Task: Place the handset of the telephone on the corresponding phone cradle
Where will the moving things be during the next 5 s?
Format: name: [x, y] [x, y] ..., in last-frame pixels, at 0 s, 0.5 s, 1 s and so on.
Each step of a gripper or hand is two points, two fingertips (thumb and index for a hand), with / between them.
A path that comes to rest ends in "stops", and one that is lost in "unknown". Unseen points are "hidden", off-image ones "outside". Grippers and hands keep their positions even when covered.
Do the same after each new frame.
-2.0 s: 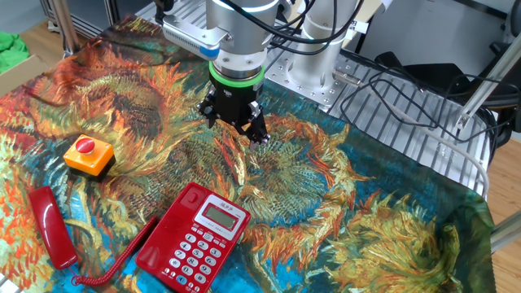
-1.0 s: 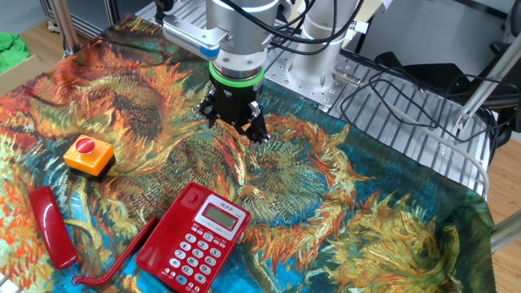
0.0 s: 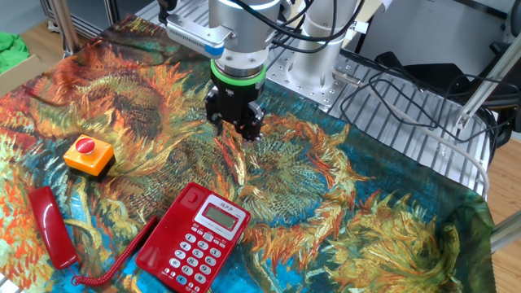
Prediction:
gripper: [243, 144]/[221, 134] [234, 141]/[230, 139] [232, 140]/[232, 140] [225, 140]/[225, 140] [205, 143]/[205, 143] [189, 149]/[189, 149] [172, 156]/[172, 156] [152, 166]/[152, 166] [149, 176]/[149, 176] stops

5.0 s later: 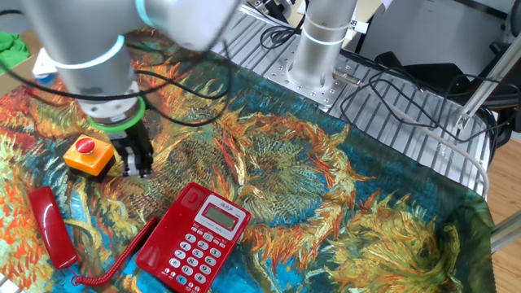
gripper: [149, 175]/[149, 175] [149, 177]/[149, 177] [149, 177]/[149, 177] [147, 177]/[147, 177] [131, 192]/[133, 187] [104, 208]/[115, 193] [80, 214]/[93, 201] [70, 219]/[85, 206] stops

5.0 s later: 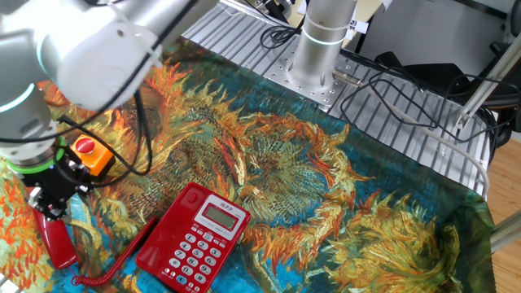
gripper: [70, 219]/[85, 206] [73, 215]/[88, 202] [64, 222]/[87, 202] [68, 217]/[91, 198] [56, 218]/[81, 200] [47, 218]/[74, 201] [48, 216]/[75, 200] [46, 214]/[73, 199] stops

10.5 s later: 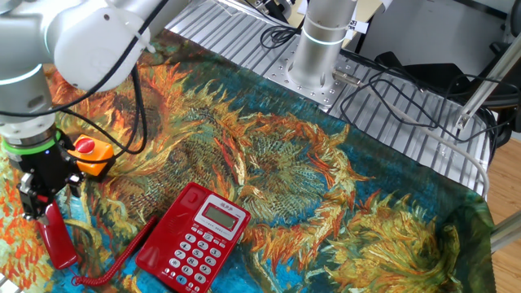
gripper: [47, 223]/[76, 198] [48, 222]/[76, 201] [49, 214]/[73, 199] [46, 211]/[70, 196] [44, 209]/[68, 194] [45, 209]/[69, 195] [46, 214]/[71, 199] [45, 215]/[70, 200] [48, 214]/[72, 198] [48, 211]/[66, 194] [53, 197]/[55, 194]

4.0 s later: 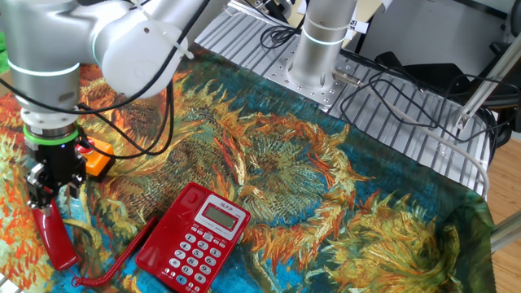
red telephone handset: [51, 229] [51, 229] [51, 229] [51, 229] [51, 229] [79, 225] [99, 225] stops
human hand: outside outside outside [49, 291]/[63, 281] [52, 265]/[79, 243] [70, 265]/[91, 248] [83, 285]/[91, 271] outside outside outside outside
gripper: [49, 213]/[73, 197] [49, 211]/[68, 194] [51, 201]/[57, 193] [53, 195]/[53, 195] [53, 194]/[53, 194] [51, 194]/[51, 194] [52, 195]/[52, 195] [54, 194]/[55, 192] [48, 207]/[58, 194] [47, 215]/[71, 188] [38, 222]/[72, 183]

